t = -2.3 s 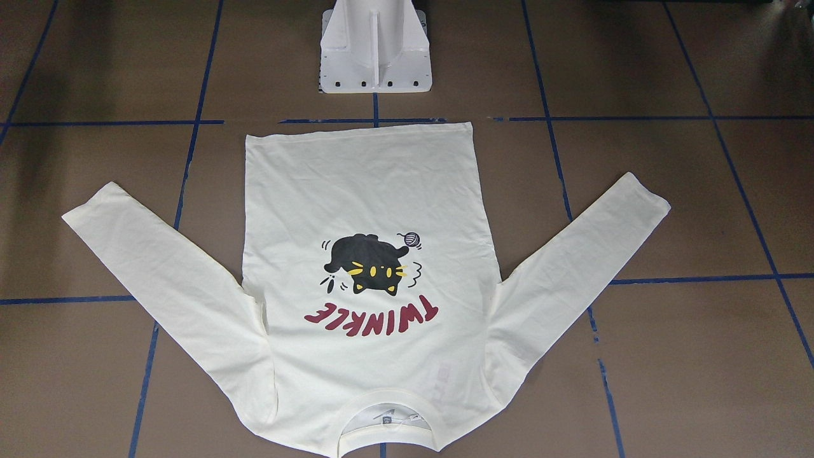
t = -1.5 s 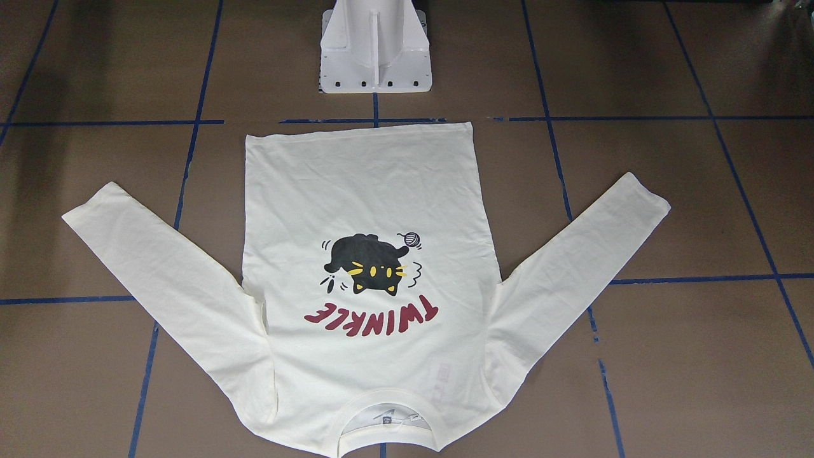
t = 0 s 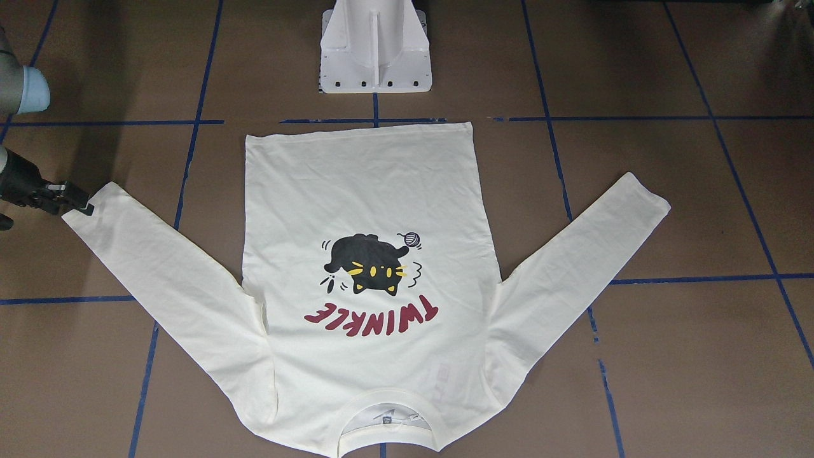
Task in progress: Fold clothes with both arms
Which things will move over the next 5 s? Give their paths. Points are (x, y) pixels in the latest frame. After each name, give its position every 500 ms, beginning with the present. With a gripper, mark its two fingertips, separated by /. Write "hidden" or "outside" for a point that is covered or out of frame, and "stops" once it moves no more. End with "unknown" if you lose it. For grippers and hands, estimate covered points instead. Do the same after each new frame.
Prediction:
white long-sleeved shirt: (369, 291) (369, 291) (371, 292) (374, 292) (379, 293) (391, 293) (398, 293) stops
robot's left gripper: outside outside outside outside outside outside outside outside outside/(799, 174) (751, 201)/(709, 194) (704, 203)/(667, 203)
robot's right gripper: (93, 212)/(58, 211) (87, 218)/(66, 216) (88, 217)/(77, 217) (96, 213)/(95, 213) (170, 243)/(170, 243) (342, 259)/(341, 259) (477, 246)/(476, 246) (497, 256)/(496, 256) (522, 263)/(501, 265) (437, 275)/(388, 276) (285, 275)/(242, 272)

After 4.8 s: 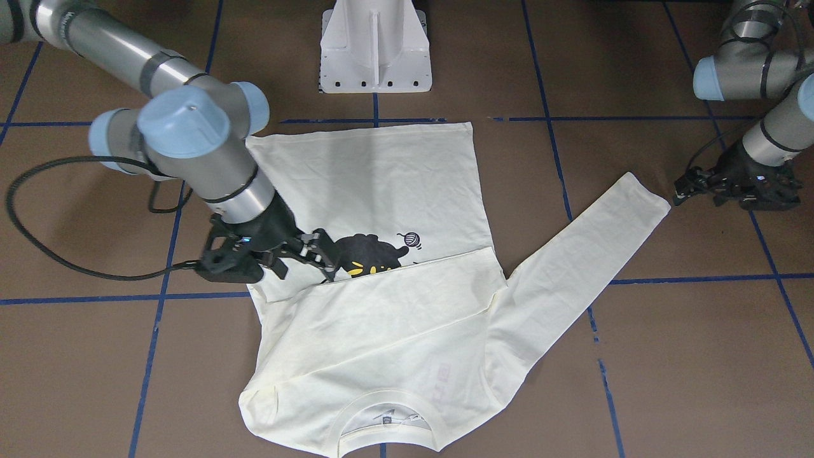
white long-sleeved shirt: (399, 293) (399, 293) (399, 293) (400, 293) (401, 293) (403, 293) (402, 293) (395, 294) (382, 293) stops
robot's left gripper: (718, 204)/(677, 202) (691, 204)/(661, 204) (681, 211)/(655, 211) (672, 210)/(652, 210) (646, 201)/(645, 201) (680, 196)/(679, 196) (700, 202)/(699, 202) (551, 206)/(549, 206) (345, 239)/(343, 239) (286, 274)/(284, 274) (263, 279)/(248, 279)
robot's right gripper: (337, 278)/(293, 277) (259, 272)/(217, 269) (249, 272)/(207, 268) (250, 271)/(209, 266) (249, 270)/(207, 265) (226, 260)/(184, 255) (208, 257)/(166, 252) (181, 252)/(140, 247) (78, 230)/(38, 230) (31, 213)/outside (28, 209)/outside

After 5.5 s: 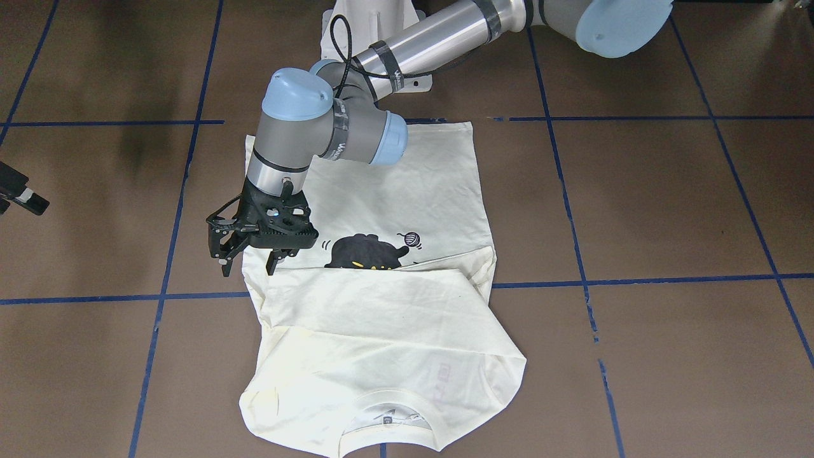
robot's left gripper: (268, 272)/(228, 272) (365, 242)/(326, 240) (489, 218)/(454, 212) (508, 223)/(474, 219) (510, 229)/(475, 226) (508, 234)/(473, 231) (509, 236)/(475, 233) (509, 235)/(475, 234) (492, 183)/(465, 188) (484, 140)/(463, 148) (475, 128)/(458, 135)
robot's right gripper: (45, 211)/(9, 211) (150, 217)/(111, 212) (261, 177)/(229, 169) (277, 152)/(251, 142) (267, 146)/(242, 135) (262, 143)/(245, 135) (258, 143)/(248, 139) (255, 140)/(254, 140) (261, 129)/(261, 129) stops

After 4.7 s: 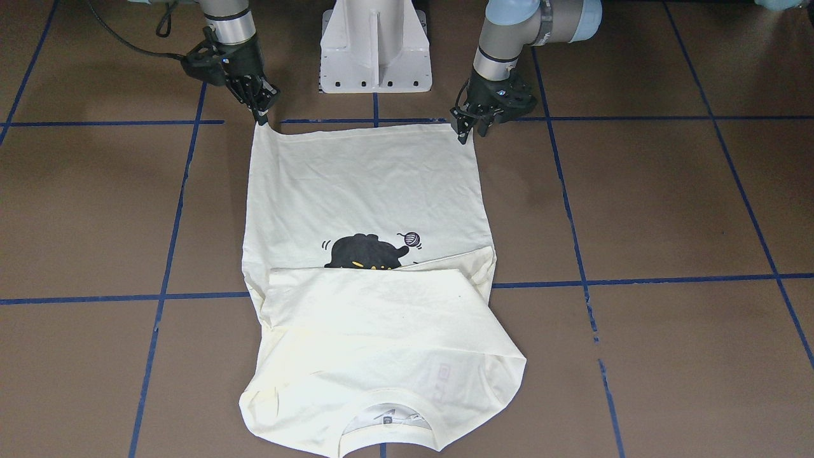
white long-sleeved shirt: (375, 293) (375, 293) (375, 293) (375, 293) (375, 281) (374, 256) (373, 242) (374, 251) (376, 269) (378, 287) (378, 291)
robot's left gripper: (480, 136)/(462, 143) (475, 127)/(458, 134) (475, 125)/(460, 131) (472, 125)/(462, 129) (466, 120)/(465, 120) (477, 91)/(477, 91) (469, 76)/(468, 76) (472, 153)/(471, 153) (501, 235)/(500, 235) (515, 283)/(515, 283) (522, 306)/(521, 307)
robot's right gripper: (263, 125)/(263, 124) (263, 125)/(263, 125) (264, 125)/(263, 124) (264, 124)/(264, 124) (265, 122)/(265, 121) (263, 88)/(262, 88) (259, 83)/(259, 83) (266, 162)/(266, 162) (252, 254)/(251, 254) (247, 310)/(246, 309) (241, 329)/(240, 328)

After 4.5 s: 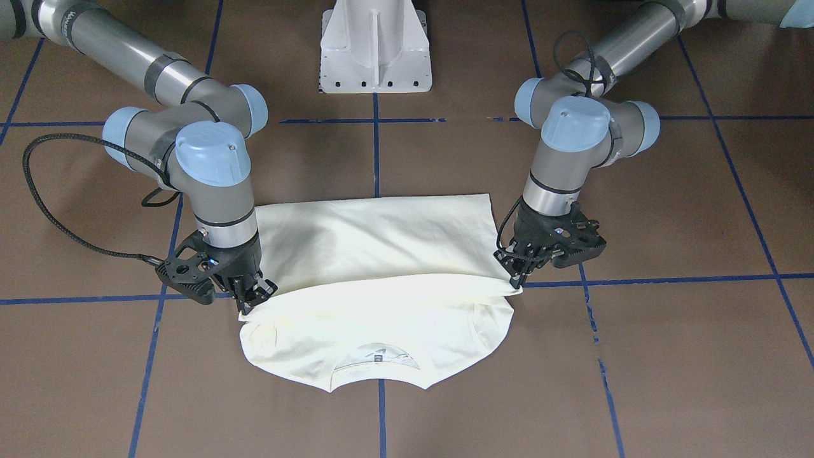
white long-sleeved shirt: (378, 288) (378, 291) (378, 291) (378, 291) (378, 291) (377, 290) (374, 288) (372, 285) (360, 261) (331, 193) (322, 173)
robot's left gripper: (516, 285)/(515, 285) (522, 307)/(521, 307) (519, 309)/(518, 309) (521, 310)/(508, 313) (520, 301)/(504, 304) (517, 296)/(500, 298) (517, 297)/(500, 299) (518, 298)/(501, 300) (516, 297)/(499, 300) (507, 294)/(490, 296) (482, 259)/(465, 261)
robot's right gripper: (247, 310)/(246, 310) (241, 329)/(240, 328) (243, 331)/(242, 330) (263, 319)/(252, 314) (266, 256)/(246, 247) (268, 238)/(245, 226) (263, 229)/(241, 217) (256, 212)/(252, 210) (259, 160)/(258, 160) (291, 46)/(291, 46) (299, 62)/(278, 56)

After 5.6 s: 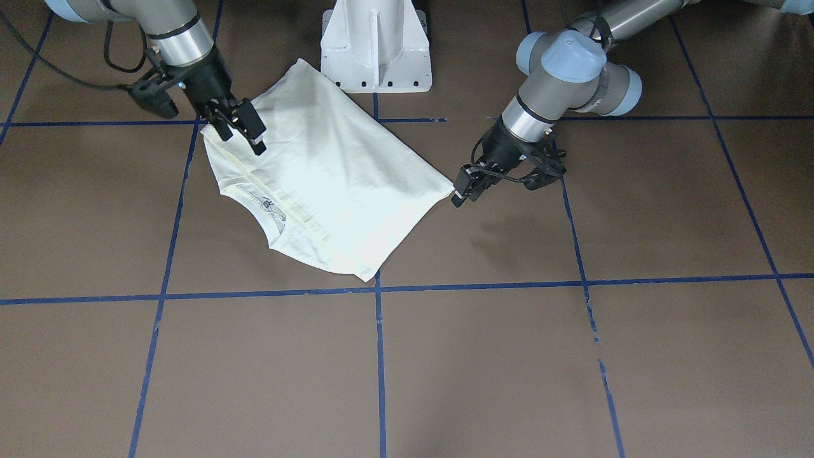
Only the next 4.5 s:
white long-sleeved shirt: (322, 173) (322, 173) (322, 173) (325, 176) (336, 188) (362, 223) (388, 260) stops
robot's left gripper: (469, 199)/(454, 205) (449, 181)/(435, 187) (448, 182)/(436, 188) (446, 187)/(445, 187) (452, 199)/(451, 199) (468, 306)/(468, 306) (469, 330)/(459, 335) (484, 281)/(470, 285) stops
robot's right gripper: (260, 156)/(229, 144) (236, 198)/(201, 185) (239, 205)/(203, 191) (242, 207)/(207, 193) (245, 208)/(209, 194) (261, 202)/(225, 190) (305, 179)/(269, 169) (349, 152)/(320, 141) (347, 160)/(327, 149) (343, 158)/(330, 151)

